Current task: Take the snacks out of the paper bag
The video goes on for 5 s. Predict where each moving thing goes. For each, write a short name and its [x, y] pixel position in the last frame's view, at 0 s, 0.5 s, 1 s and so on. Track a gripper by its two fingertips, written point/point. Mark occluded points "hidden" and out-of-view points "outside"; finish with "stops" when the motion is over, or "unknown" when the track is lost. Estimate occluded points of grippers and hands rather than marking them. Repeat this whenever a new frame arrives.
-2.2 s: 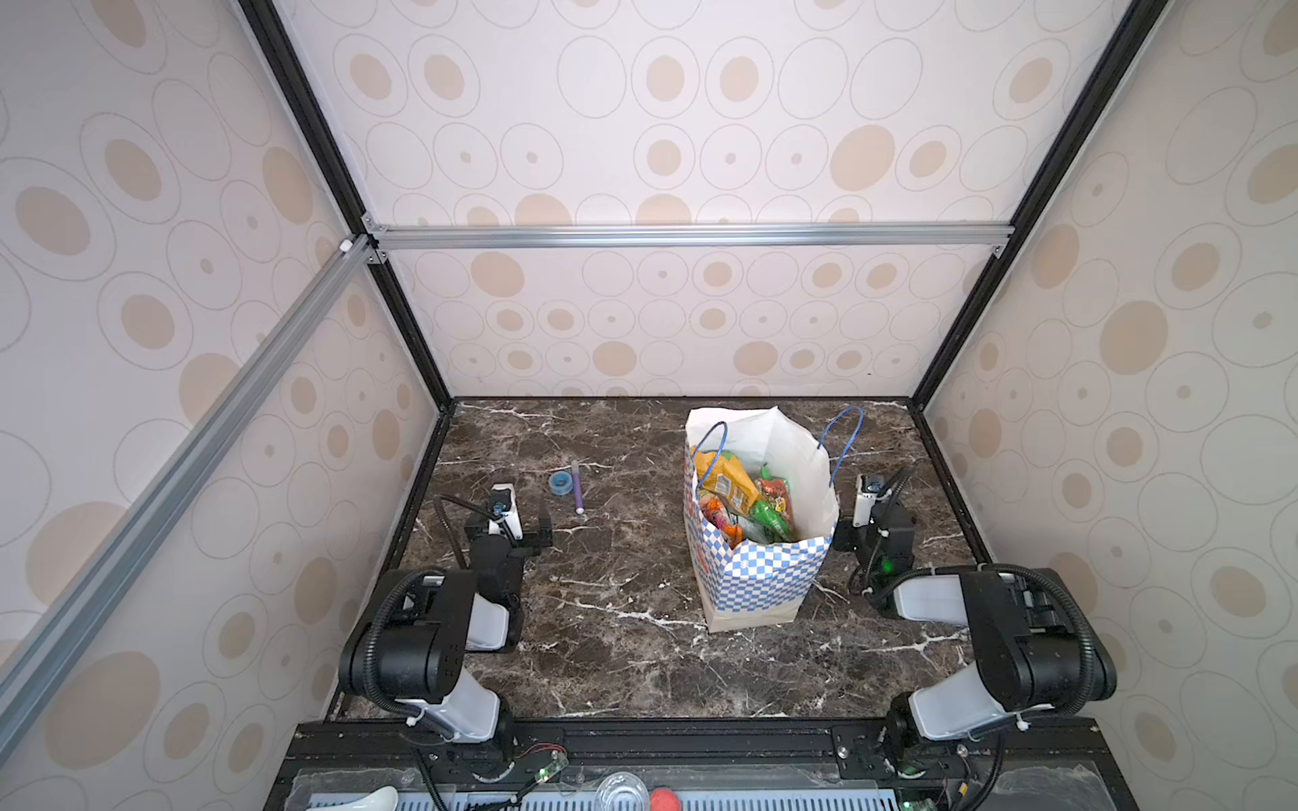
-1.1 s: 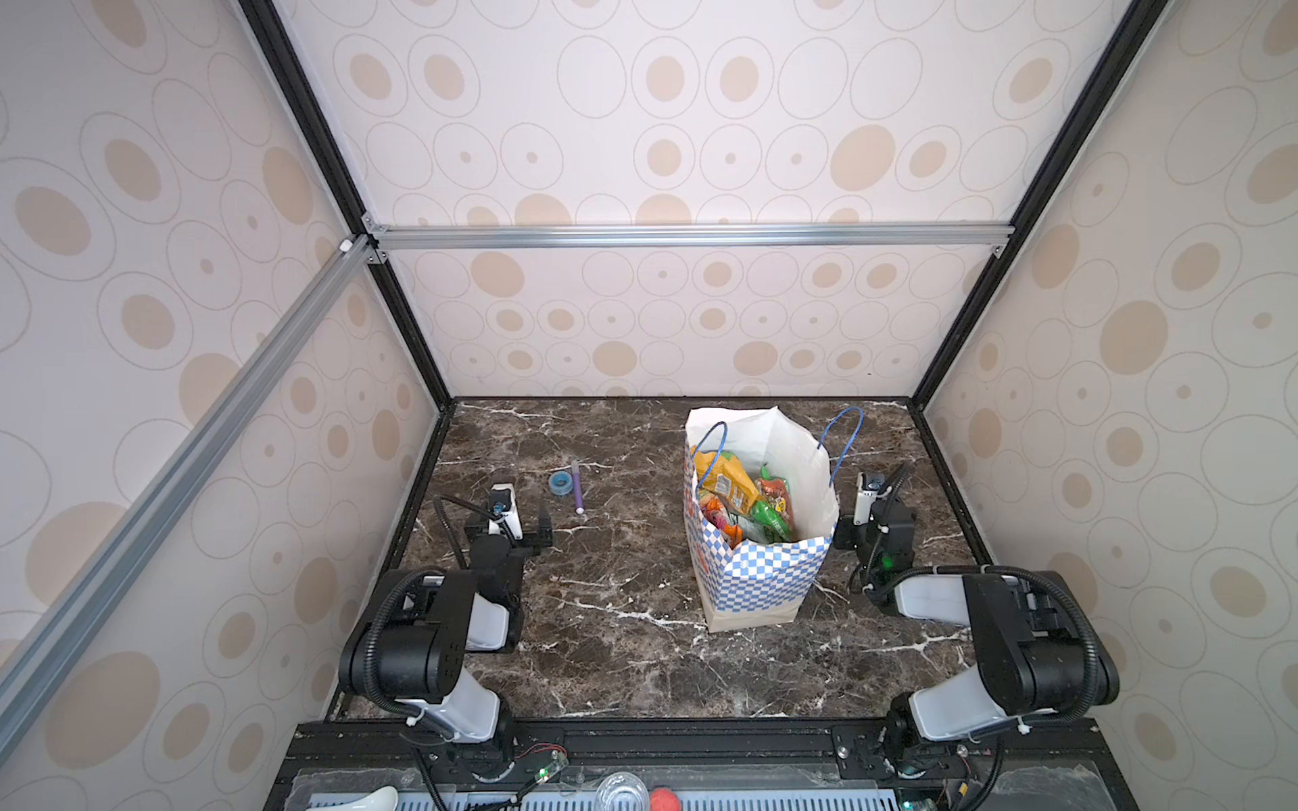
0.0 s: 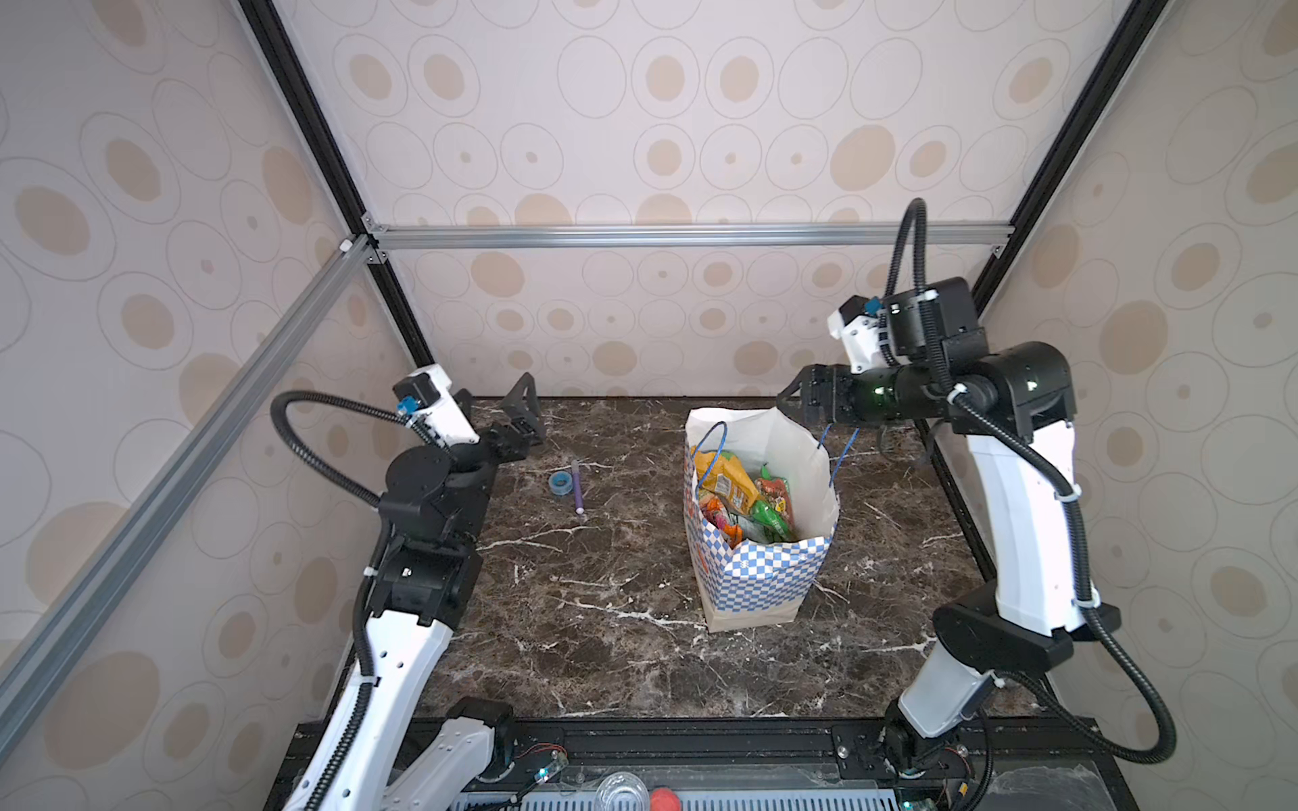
yellow snack packet: [730, 483] [730, 483] [729, 483] [727, 485] [724, 482] [723, 454] [734, 401] [797, 343] [913, 365] [876, 461] [832, 482]
robot's left gripper: [479, 392]/[535, 378] [677, 390]/[725, 378] [701, 430]/[737, 428] [704, 442]/[705, 441] [687, 437]/[688, 437] [664, 426]/[665, 426] [658, 422]/[661, 421] [654, 377]/[681, 372] [767, 388]/[813, 407] [792, 458]/[846, 501] [784, 473]/[836, 518]
robot's right gripper: [780, 402]/[826, 407] [762, 467]/[810, 466] [764, 479]/[813, 479] [728, 463]/[777, 458] [719, 489]/[755, 478] [731, 467]/[732, 467] [739, 416]/[741, 416] [782, 356]/[784, 356] [959, 379]/[961, 380] [871, 474]/[872, 475] [816, 495]/[818, 497]

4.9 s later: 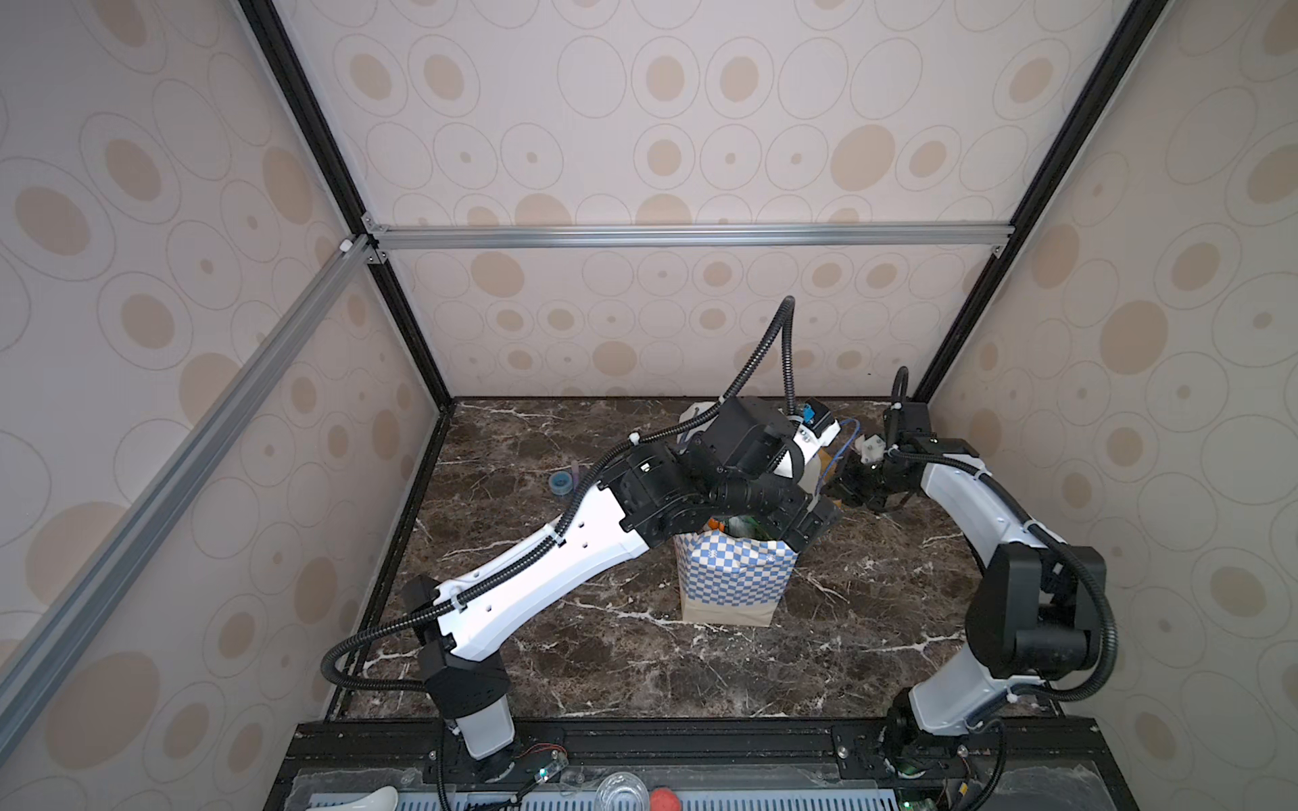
yellow snack packet: [831, 474] [835, 503] stops
orange Fox's candy packet: [704, 511] [704, 511] [704, 511] [704, 511] [704, 511] [704, 511] [704, 512] [704, 512] [704, 509] [706, 507] [720, 483]
robot's left gripper: [788, 474]/[839, 519] [780, 463]/[833, 507] [770, 455]/[825, 498] [741, 417]/[806, 454] [669, 386]/[739, 401] [657, 410]/[694, 413] [663, 420]/[665, 420] stops
robot's right gripper: [822, 492]/[824, 493] [821, 514]/[839, 529] [854, 491]/[898, 514] [890, 383]/[936, 414] [821, 333]/[862, 354] [736, 420]/[782, 427] [707, 491]/[755, 488] [692, 530]/[736, 525] [697, 539]/[716, 537] [708, 525]/[716, 525] [723, 490]/[731, 490]

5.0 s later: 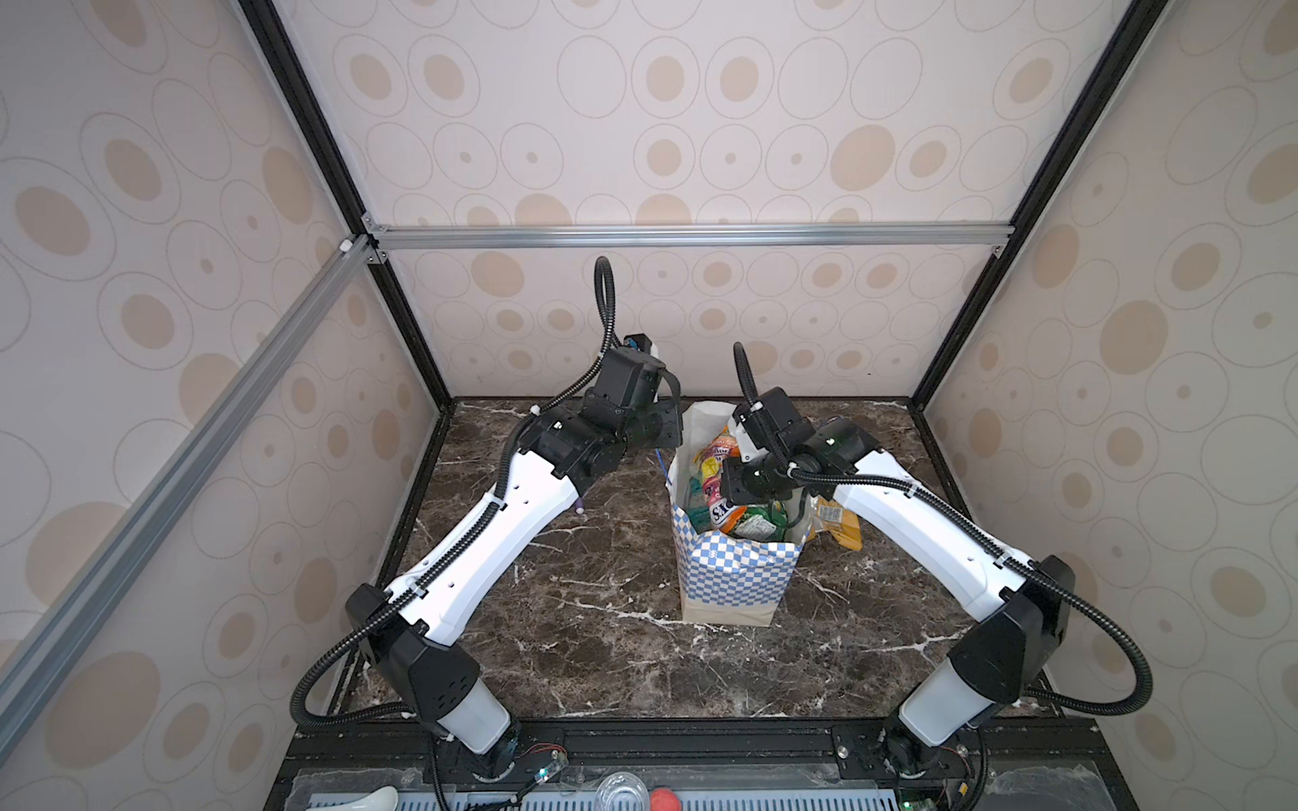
orange Fox's candy packet: [720, 483] [724, 464] [728, 443] [704, 489] [698, 504] [703, 495] [721, 455] [748, 391] [807, 339] [890, 430] [856, 517]
green chips packet: [767, 513] [765, 505] [761, 496] stops
robot's left gripper: [666, 413]/[669, 413] [662, 400]/[691, 398] [670, 390]/[706, 392] [674, 398]/[713, 404] [667, 406]/[710, 414] [659, 407]/[708, 418] [663, 401]/[713, 415] [684, 391]/[734, 411] [754, 404]/[804, 443] [802, 442]/[848, 495] [793, 434]/[842, 486]
robot's right gripper: [723, 490]/[731, 490] [725, 459]/[734, 459] [729, 446]/[737, 446] [724, 443]/[729, 443] [700, 467]/[730, 469] [705, 477]/[707, 477] [729, 435]/[731, 435] [755, 368]/[756, 369] [827, 314]/[829, 315] [956, 396]/[958, 398] [859, 514]/[861, 516]

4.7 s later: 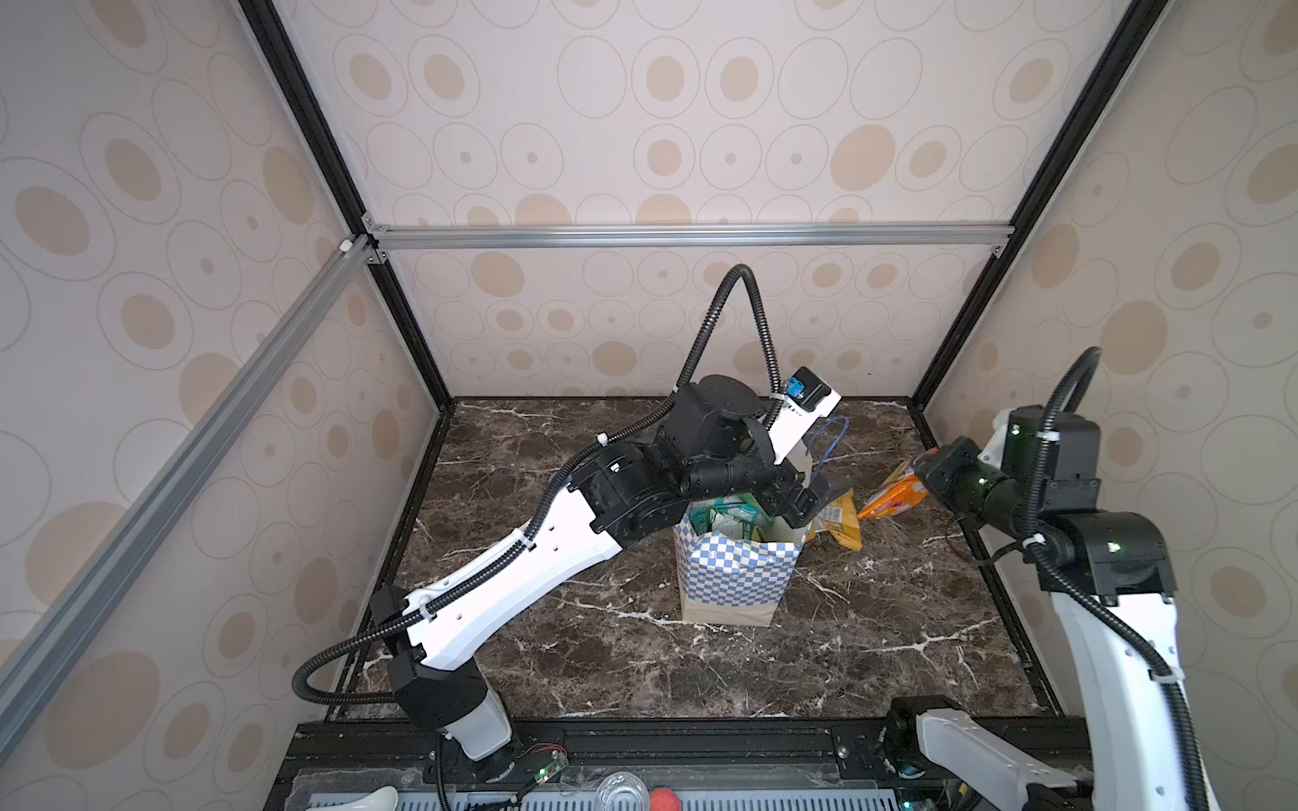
orange Fox's candy packet: [898, 489] [827, 535] [825, 559] [823, 582] stops
green chips packet: [755, 491] [755, 491] [755, 491] [755, 491] [755, 491] [755, 491] [755, 491] [755, 492] [753, 498] [743, 478] [734, 438]
robot's left gripper: [803, 434]/[851, 487] [789, 436]/[838, 487] [788, 437]/[837, 488] [782, 434]/[833, 483] [768, 397]/[827, 443] [701, 380]/[760, 408] [624, 412]/[678, 425] [631, 404]/[683, 416] [633, 396]/[684, 409] [629, 393]/[681, 407] [630, 382]/[682, 401]
robot's right gripper: [921, 459]/[923, 461] [842, 514]/[843, 515] [836, 564]/[844, 573] [855, 572]/[892, 603] [898, 443]/[940, 486] [813, 350]/[859, 370] [737, 426]/[786, 433] [735, 471]/[791, 465] [733, 494]/[783, 482] [740, 481]/[751, 480] [740, 449]/[741, 449]

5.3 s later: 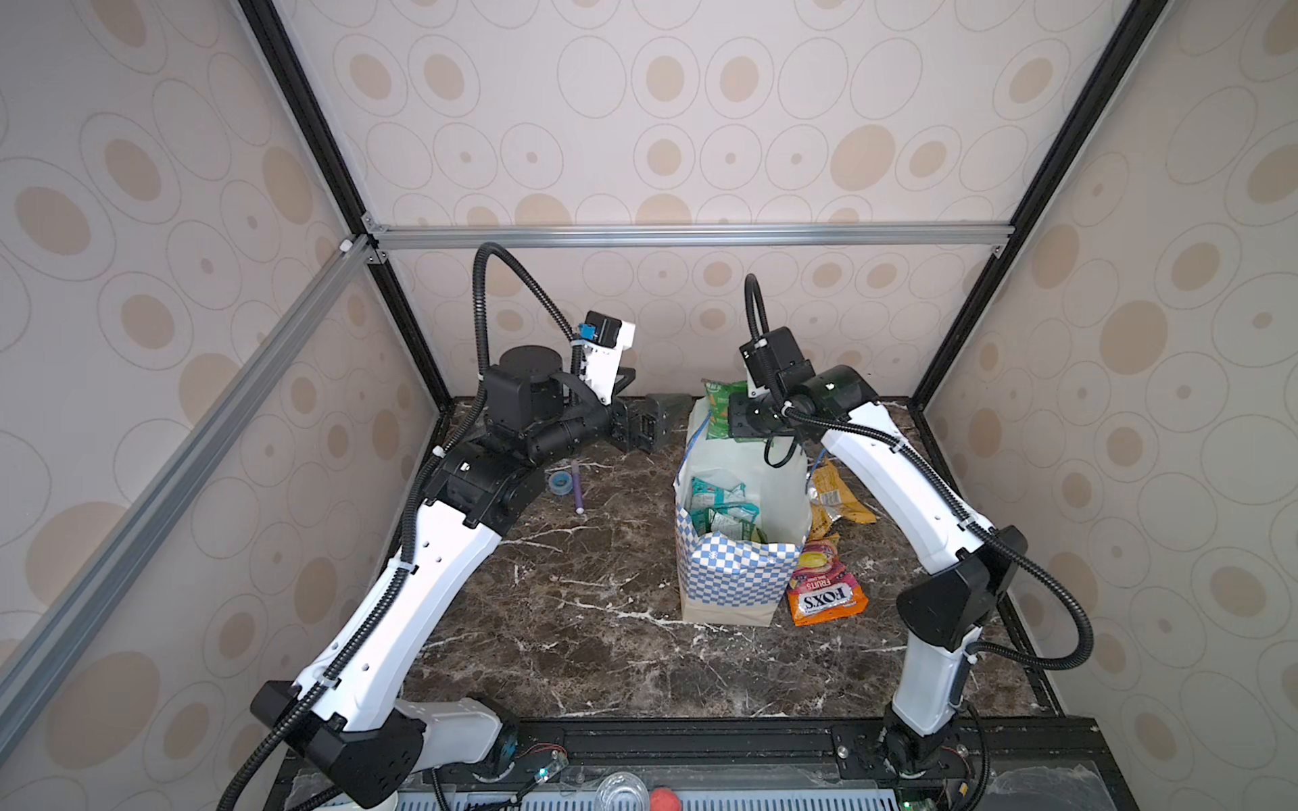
green chips packet: [734, 410] [773, 320] [881, 354] [895, 474] [859, 524] stops
robot's left gripper: [638, 375]/[688, 399] [656, 379]/[705, 403] [719, 394]/[774, 426] [731, 394]/[792, 417] [753, 380]/[815, 401] [742, 402]/[800, 412] [732, 419]/[781, 422] [735, 468]/[781, 474] [729, 508]/[773, 513] [712, 533]/[757, 539] [728, 540]/[750, 542]
robot's right gripper: [741, 420]/[743, 420] [782, 337]/[784, 338] [894, 350]/[895, 351] [903, 502]/[904, 503] [868, 533]/[871, 538] [868, 525]/[898, 554] [902, 434]/[940, 469] [870, 437]/[896, 471] [858, 462]/[891, 499] [853, 470]/[886, 505] [851, 471]/[883, 507]

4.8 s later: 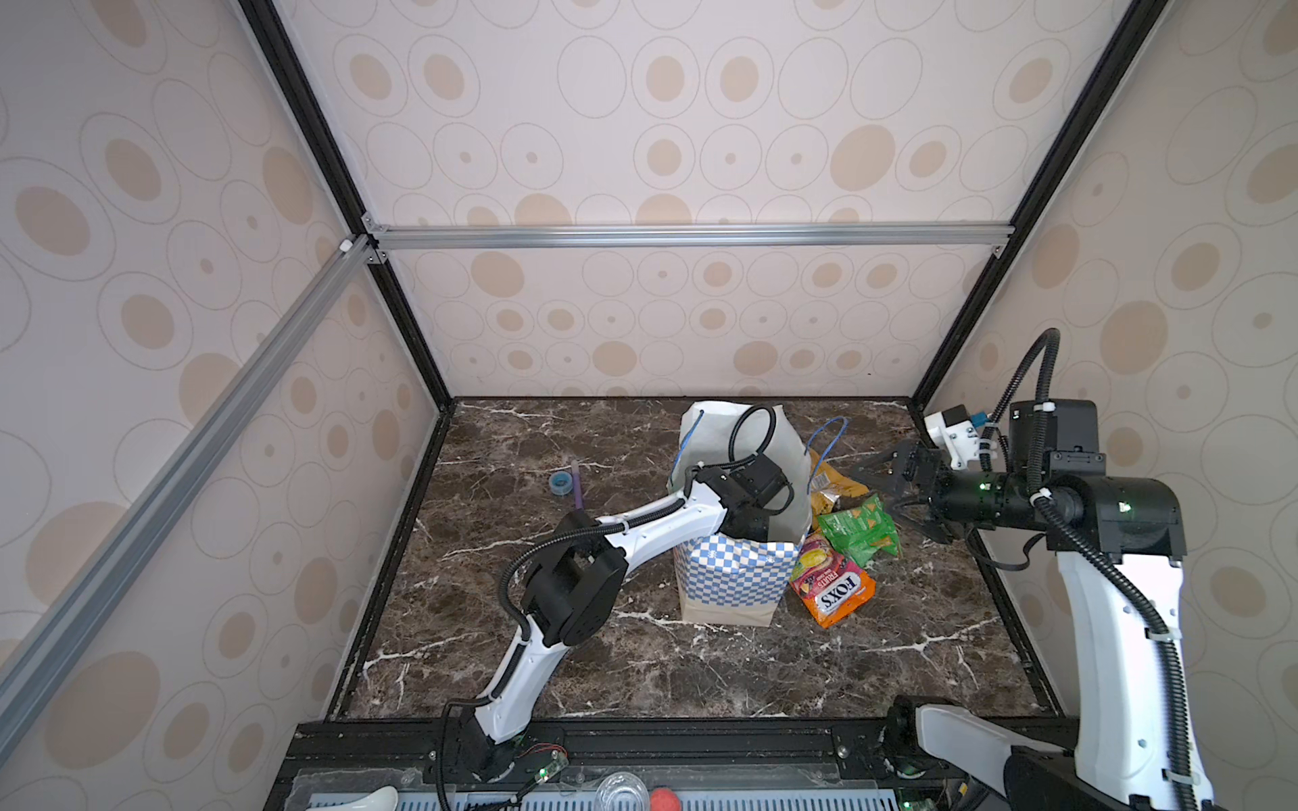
green and white candy packet: hidden hidden [755, 519] [756, 505] [760, 478] [781, 405] [696, 326] [600, 454] [599, 523] [625, 523] [632, 515]
robot's left gripper: [718, 539]/[756, 543] [738, 539]/[745, 539] [757, 501]/[765, 501] [758, 477]/[765, 477] [757, 449]/[765, 449] [766, 384]/[775, 383] [670, 311]/[680, 309] [557, 420]/[565, 417] [594, 525]/[600, 522] [630, 509]/[636, 506] [623, 471]/[648, 460]
robot's right gripper: [851, 470]/[884, 506] [851, 469]/[883, 505] [851, 467]/[884, 503] [851, 467]/[884, 503] [851, 459]/[882, 497] [851, 431]/[878, 469] [849, 427]/[876, 465] [843, 429]/[870, 466] [839, 434]/[866, 471] stops

